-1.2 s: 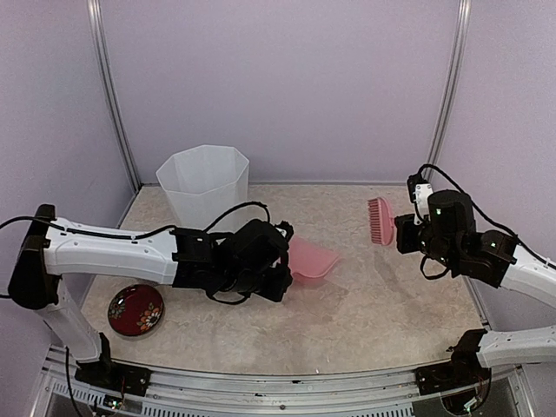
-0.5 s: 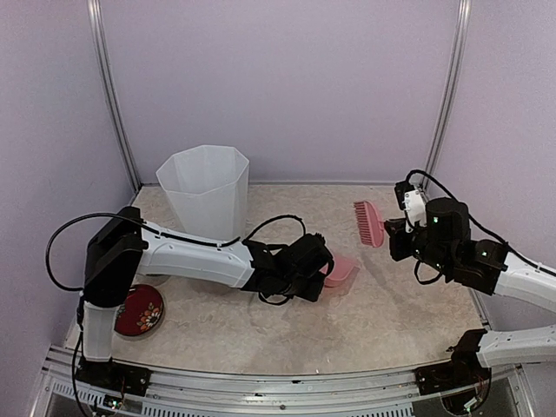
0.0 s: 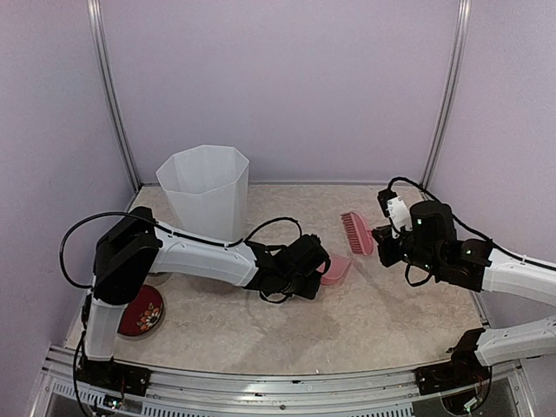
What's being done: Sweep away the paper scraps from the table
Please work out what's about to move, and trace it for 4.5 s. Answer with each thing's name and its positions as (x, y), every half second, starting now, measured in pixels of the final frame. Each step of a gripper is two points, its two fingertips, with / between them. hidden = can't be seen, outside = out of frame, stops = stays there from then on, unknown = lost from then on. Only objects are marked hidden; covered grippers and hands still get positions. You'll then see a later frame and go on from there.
pink hand brush: (361, 234) (360, 232) (353, 230) (339, 236) (331, 251) (329, 262) stops
robot's left gripper: (305, 281)/(312, 283) (298, 281)/(317, 288) (292, 243)/(329, 253) (266, 219)/(305, 227) (225, 192)/(260, 195) (216, 195)/(250, 197) (206, 190)/(239, 191) (190, 180)/(222, 177) (137, 155)/(170, 143) (101, 191)/(131, 175)
robot's right gripper: (375, 232)/(377, 231) (375, 233)/(376, 232) (368, 225)/(370, 223) (350, 242)/(352, 240) (336, 264)/(337, 262) (327, 279)/(332, 268) (320, 288)/(332, 263) (316, 281)/(338, 245) (343, 232)/(374, 213) (377, 222)/(411, 211)

